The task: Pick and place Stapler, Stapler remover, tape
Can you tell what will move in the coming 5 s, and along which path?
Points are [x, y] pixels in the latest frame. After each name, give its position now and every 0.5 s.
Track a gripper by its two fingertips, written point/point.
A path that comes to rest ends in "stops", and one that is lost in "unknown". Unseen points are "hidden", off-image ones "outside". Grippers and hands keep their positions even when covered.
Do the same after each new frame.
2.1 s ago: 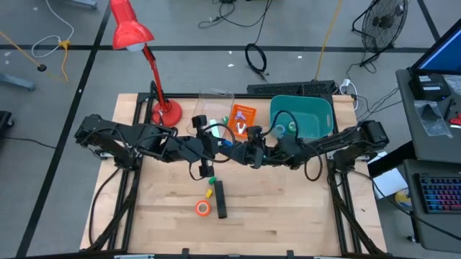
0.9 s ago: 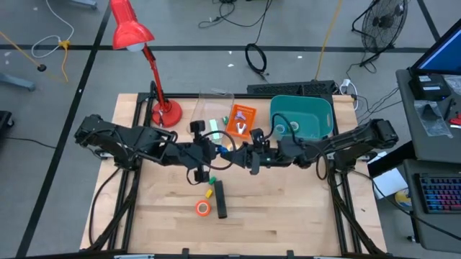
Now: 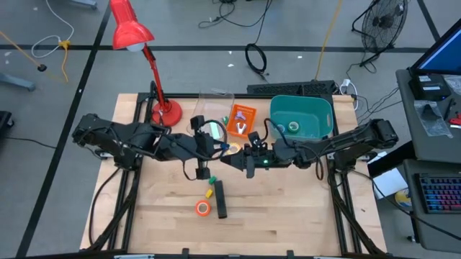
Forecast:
blue staple remover: [223, 146] hidden hidden hidden hidden hidden hidden hidden hidden hidden [220, 115]
robot's left gripper: [225, 143]/[226, 146] [219, 110]/[220, 113] [214, 107]/[214, 109] [214, 113]/[215, 114] [217, 109]/[218, 110] [217, 112]/[218, 113] [217, 112]/[219, 113] [215, 112]/[219, 115] [212, 114]/[216, 117] [215, 120]/[219, 124] [214, 159]/[216, 164]
robot's right gripper: [221, 159]/[221, 159] [227, 178]/[227, 178] [257, 176]/[257, 176] [273, 182]/[273, 182] [274, 177]/[274, 177] [274, 175]/[274, 175] [274, 175]/[274, 175] [274, 176]/[274, 176] [274, 176]/[274, 176] [276, 173]/[276, 173] [278, 171]/[278, 171]

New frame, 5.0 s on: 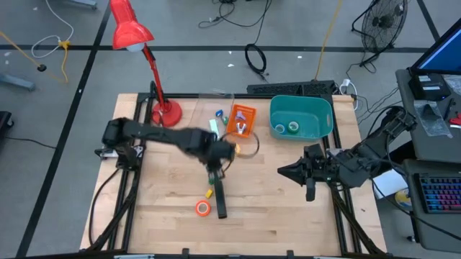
orange tape roll: [203, 208] hidden hidden hidden [206, 211] [206, 212] [207, 212] [205, 211] [205, 210] [218, 183] [236, 140]
robot's left gripper: [214, 159]/[216, 164] [198, 184]/[199, 190] [196, 196]/[198, 202] [200, 198]/[201, 204] [198, 202]/[200, 208] [202, 202]/[203, 208] [202, 202]/[203, 208] [204, 206]/[205, 211] [203, 206]/[203, 208] [218, 177]/[219, 179] [240, 136]/[239, 137]
robot's right gripper: [278, 171]/[278, 171] [278, 169]/[278, 169] [276, 170]/[276, 170] [276, 171]/[276, 171] [276, 171]/[276, 171] [276, 170]/[276, 170] [276, 169]/[276, 169] [276, 168]/[276, 168] [276, 168]/[276, 168] [276, 168]/[276, 168] [257, 159]/[256, 154]

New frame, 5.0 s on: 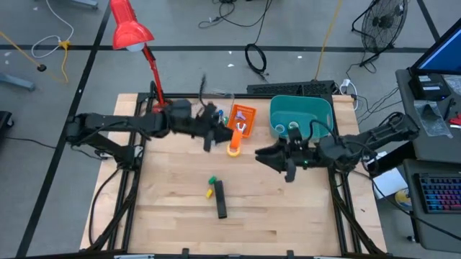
orange tape roll: [236, 140] [230, 136] [231, 137] [231, 136] [232, 135] [234, 135] [234, 133] [235, 130] [252, 128] hidden hidden
robot's left gripper: [240, 136]/[239, 137] [236, 134]/[236, 135] [236, 135]/[235, 136] [237, 129]/[236, 130] [238, 133]/[237, 134] [239, 131]/[238, 132] [240, 134]/[239, 135] [237, 126]/[236, 130] [217, 112]/[219, 116] [216, 126]/[216, 130] [216, 133]/[217, 138]
robot's right gripper: [257, 159]/[256, 154] [242, 150]/[241, 145] [238, 143]/[237, 139] [237, 141]/[237, 137] [237, 140]/[236, 136] [236, 139]/[236, 136] [236, 136]/[236, 134] [236, 134]/[236, 133] [242, 137]/[242, 136] [283, 119]/[285, 119] [305, 113]/[306, 113]

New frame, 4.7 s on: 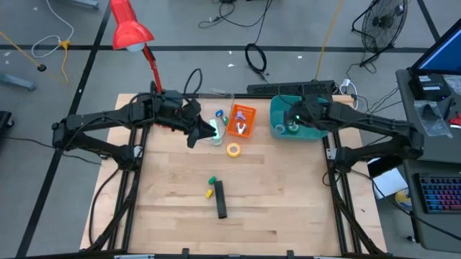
robot's left gripper: [216, 130]/[217, 135] [215, 136]/[216, 141] [215, 138]/[216, 143] [215, 137]/[216, 142] [216, 135]/[217, 139] [212, 144]/[212, 148] [209, 166]/[207, 172] [212, 188]/[208, 193] [218, 198]/[213, 201] [219, 189]/[212, 194] [227, 195]/[221, 200]
robot's right gripper: [297, 115]/[298, 115] [310, 121]/[311, 121] [310, 135]/[312, 135] [303, 131]/[310, 131] [278, 106]/[283, 106] [260, 124]/[262, 123] [256, 153]/[258, 151] [259, 169]/[259, 166] [276, 200]/[275, 197] [292, 206]/[290, 202] [292, 204]/[290, 200]

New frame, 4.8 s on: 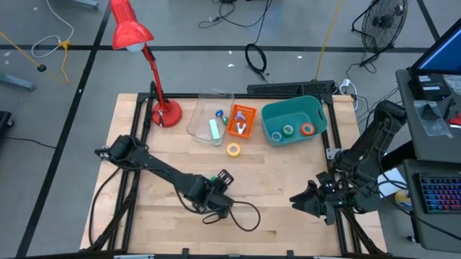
black stapler: [220, 199] hidden hidden hidden [220, 199] [220, 199] [223, 199] [226, 198] [230, 195] [227, 149] [210, 98]
robot's left gripper: [223, 188]/[218, 193] [225, 200]/[219, 205] [234, 195]/[230, 206] [217, 193]/[226, 198] [213, 199]/[226, 205] [216, 196]/[230, 195] [217, 204]/[231, 203] [221, 204]/[230, 204] [227, 204]/[234, 204] [223, 158]/[231, 159] [206, 104]/[213, 104]
robot's right gripper: [293, 205]/[291, 201] [292, 204]/[290, 199] [292, 203]/[290, 198] [291, 200]/[289, 195] [291, 200]/[289, 195] [302, 212]/[298, 206] [308, 211]/[303, 204] [308, 211]/[303, 204] [308, 211]/[303, 204] [308, 210]/[303, 204] [300, 196]/[297, 190]

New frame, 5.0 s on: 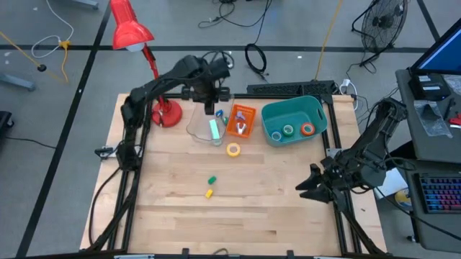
black stapler: [210, 98] [207, 107] [205, 116] [203, 119] [203, 120] [202, 122] stops
robot's left gripper: [206, 104]/[213, 104] [194, 118]/[201, 119] [200, 120]/[207, 121] [196, 125]/[202, 126] [197, 125]/[204, 126] [194, 131]/[201, 133] [194, 131]/[203, 134] [196, 125]/[210, 131] [228, 117]/[239, 123] [255, 169]/[260, 180] [273, 218]/[272, 233]
robot's right gripper: [300, 196]/[297, 190] [298, 189]/[295, 184] [298, 189]/[295, 184] [298, 190]/[295, 184] [298, 189]/[295, 184] [297, 188]/[295, 182] [296, 186]/[294, 181] [296, 186]/[294, 181] [297, 185]/[294, 180] [303, 185]/[299, 180] [308, 194]/[303, 188]

